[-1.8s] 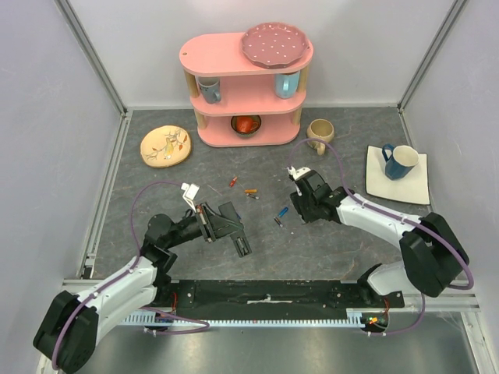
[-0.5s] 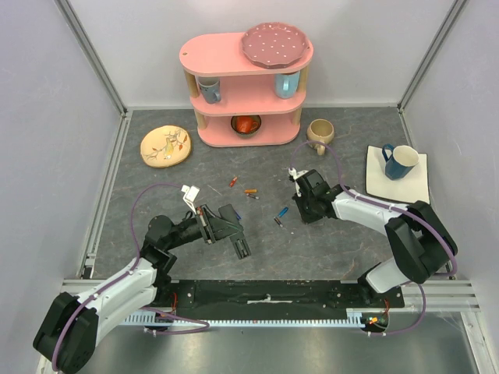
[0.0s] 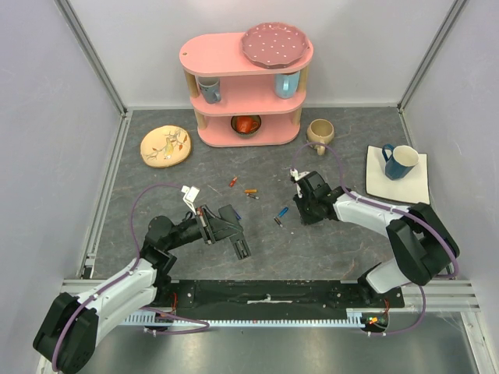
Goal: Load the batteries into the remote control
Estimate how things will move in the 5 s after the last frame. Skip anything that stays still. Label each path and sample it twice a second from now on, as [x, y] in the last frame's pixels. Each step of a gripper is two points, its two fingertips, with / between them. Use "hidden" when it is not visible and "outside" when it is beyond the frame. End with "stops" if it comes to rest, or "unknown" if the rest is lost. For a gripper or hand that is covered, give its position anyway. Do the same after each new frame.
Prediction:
black remote control: [235, 232] [235, 232] [235, 232] [235, 230] [238, 221] [244, 219] [243, 220] stops
orange-red battery: hidden hidden hidden [301, 214] [290, 199] [274, 218] [267, 229] [260, 236] [255, 238] stops
robot's left gripper: [242, 227]/[242, 227] [242, 227]/[242, 227] [242, 227]/[242, 227] [242, 226]/[242, 227] [245, 214]/[245, 213] [250, 213]/[251, 212] [249, 213]/[249, 213] stops
robot's right gripper: [302, 222]/[306, 220] [303, 222]/[305, 221] [301, 222]/[307, 220] [305, 223]/[305, 223] [293, 199]/[293, 199] [277, 222]/[277, 222] [271, 231]/[271, 231] [264, 241]/[264, 241] [259, 241]/[259, 241] stops

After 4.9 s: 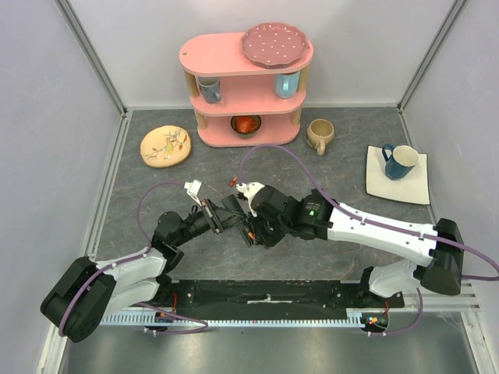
robot's right gripper: [258, 240]/[258, 240] [256, 239]/[256, 239] [255, 238]/[255, 238] [254, 238]/[254, 238] [254, 236]/[254, 236] [254, 236]/[256, 235] [254, 237]/[259, 233] stops

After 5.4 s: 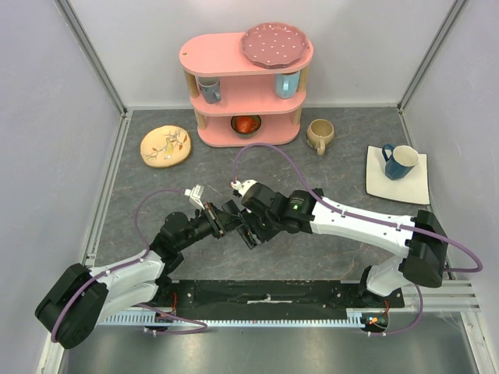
robot's left gripper: [247, 219]/[247, 219] [247, 219]/[247, 219] [247, 220]/[247, 219] [247, 220]/[248, 219] [252, 222]/[252, 222] [256, 216]/[256, 216] stops
robot's right gripper: [253, 238]/[261, 232] [252, 239]/[261, 232] [250, 241]/[259, 233] [247, 231]/[256, 223] [262, 226]/[281, 211] [267, 244]/[278, 226] [264, 250]/[272, 232] [263, 250]/[271, 233] [262, 250]/[271, 232] [261, 257]/[267, 238] [254, 244]/[264, 228]

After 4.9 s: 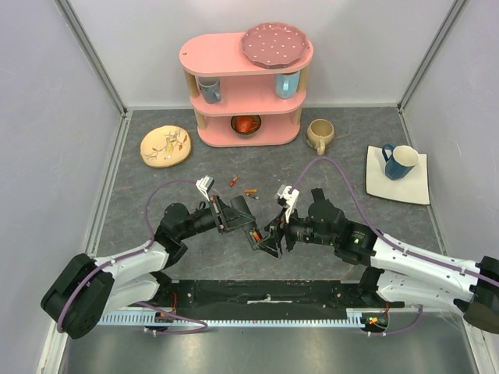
robot's right gripper: [255, 245]/[264, 229] [254, 235]/[266, 223] [253, 236]/[264, 224] [254, 235]/[264, 224] [254, 235]/[265, 224] [254, 236]/[266, 221] [262, 249]/[270, 232] stops

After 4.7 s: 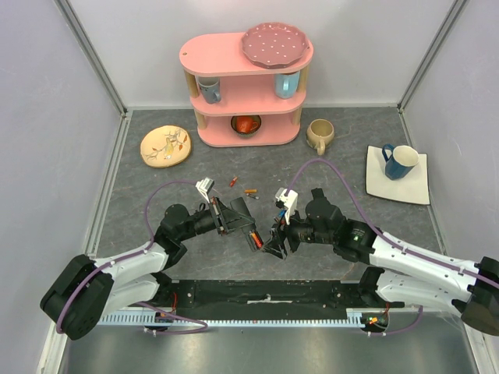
black remote control: [247, 224] [248, 225] [249, 226] [250, 227] [251, 227] [251, 225] [253, 223] [255, 222] [256, 221] stops
orange-red battery: [257, 241] [257, 241] [258, 242] [258, 243] [259, 243] [260, 241] [261, 239] [263, 238] [265, 236] [267, 233] [267, 232]
robot's left gripper: [254, 220]/[254, 220] [255, 221]/[255, 221] [257, 223]/[257, 222] [258, 224]/[258, 223] [259, 223]/[259, 223] [258, 221]/[259, 221] [260, 219]/[260, 219] [263, 220]/[263, 219] [265, 217]/[265, 217] stops
robot's right gripper: [261, 247]/[270, 232] [261, 248]/[270, 233] [262, 249]/[270, 235] [262, 250]/[270, 236] [263, 250]/[271, 236] [264, 247]/[273, 235] [265, 245]/[274, 233] [267, 245]/[276, 234] [270, 242]/[278, 232] [272, 240]/[280, 231] [272, 239]/[281, 231]

